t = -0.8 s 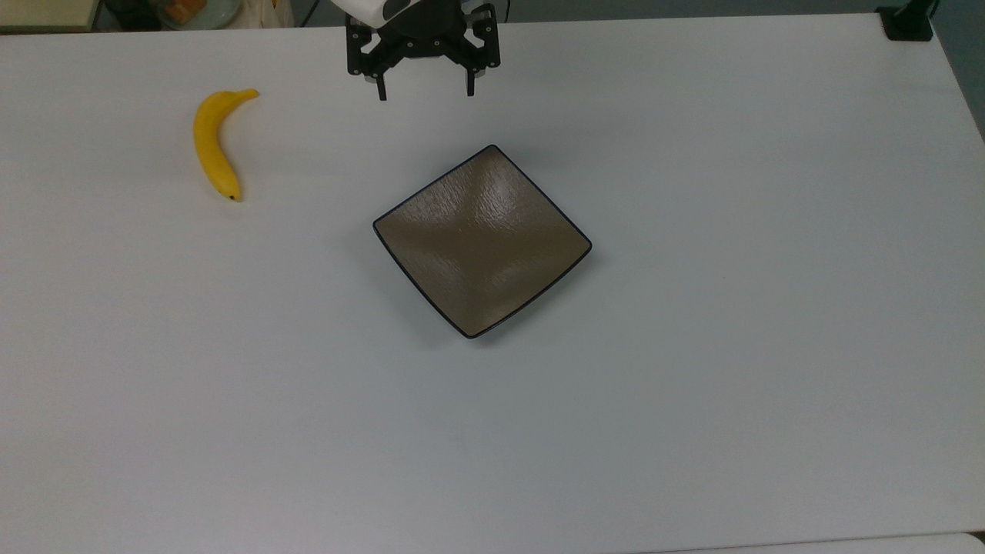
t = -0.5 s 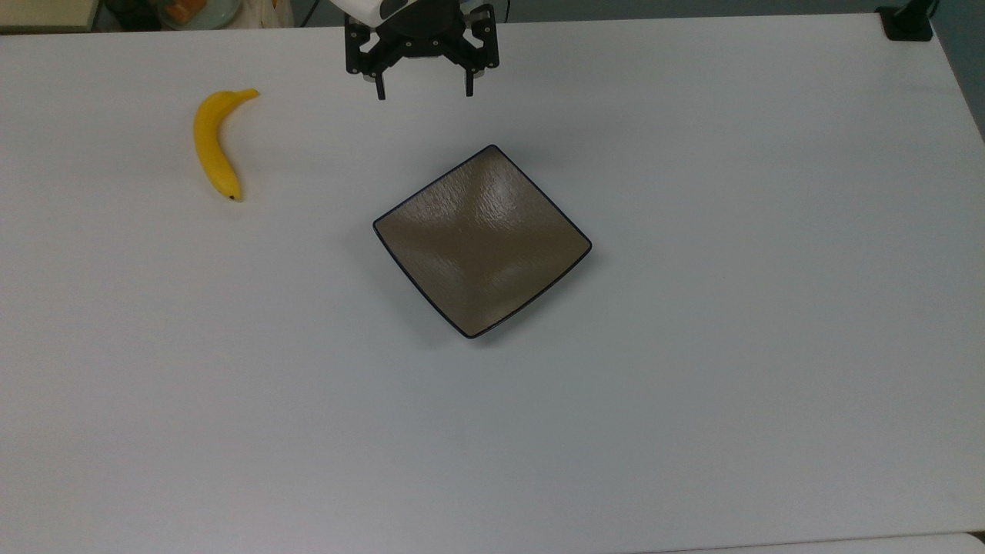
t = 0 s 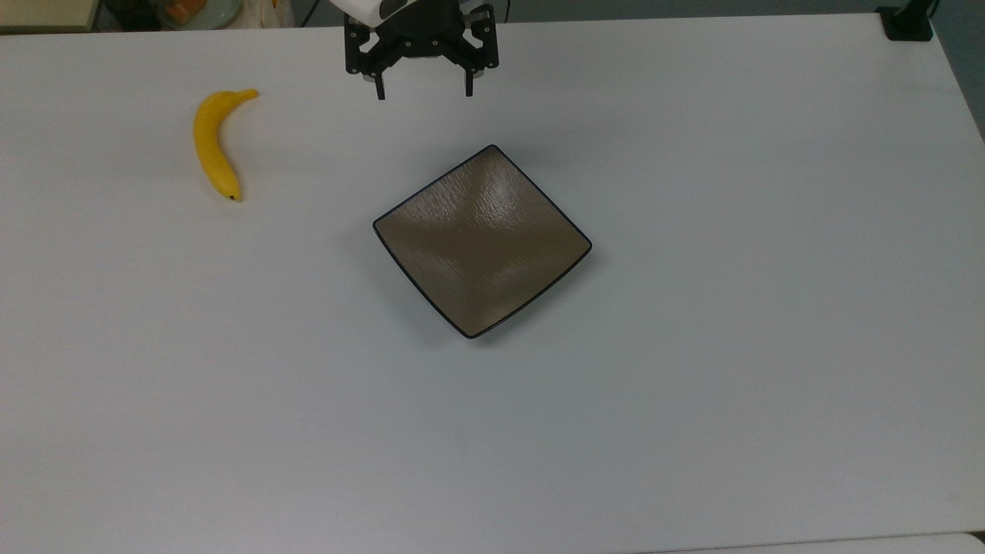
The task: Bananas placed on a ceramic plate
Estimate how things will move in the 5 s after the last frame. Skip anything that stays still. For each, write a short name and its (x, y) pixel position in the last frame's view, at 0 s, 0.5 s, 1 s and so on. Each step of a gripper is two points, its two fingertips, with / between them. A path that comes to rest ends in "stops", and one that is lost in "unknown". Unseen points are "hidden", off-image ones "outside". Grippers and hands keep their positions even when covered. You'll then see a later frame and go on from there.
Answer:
gripper: (386, 94)/(466, 89) (386, 94)/(466, 89) (389, 97)/(468, 92) (395, 100)/(474, 94) (353, 106)/(429, 105) (250, 103)/(325, 106) (184, 106)/(255, 108) (166, 123)/(232, 117) (184, 139)/(241, 129) (205, 141)/(224, 137) (201, 145)/(221, 141)

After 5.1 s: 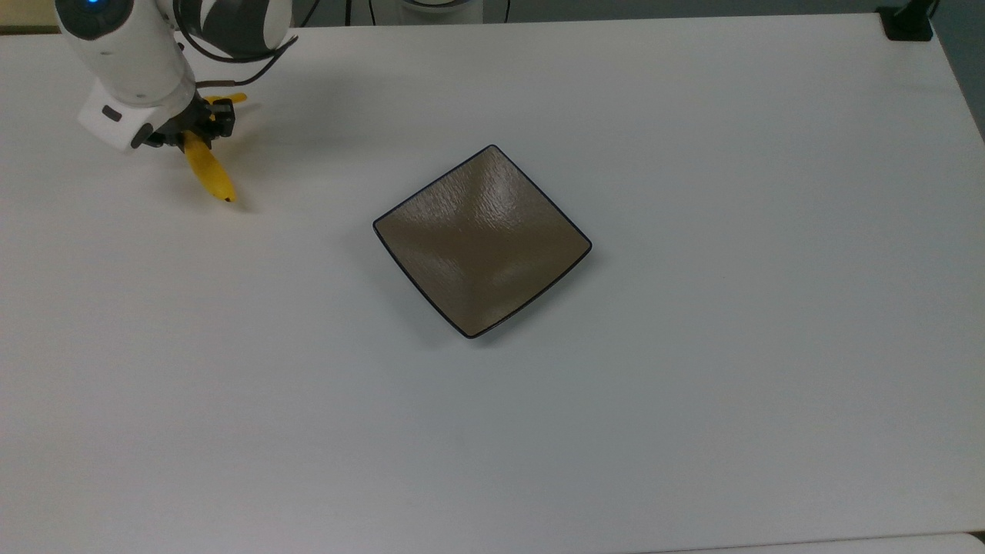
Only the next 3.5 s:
yellow banana: (205, 145) (247, 167) (351, 196) (429, 232) (454, 245) stops
gripper: (200, 146)/(220, 142) (231, 166)/(252, 164) (345, 207)/(367, 206) (410, 212)/(443, 208) (391, 208)/(465, 202) (405, 114)/(484, 110) (394, 101)/(472, 101) (367, 96)/(445, 98)

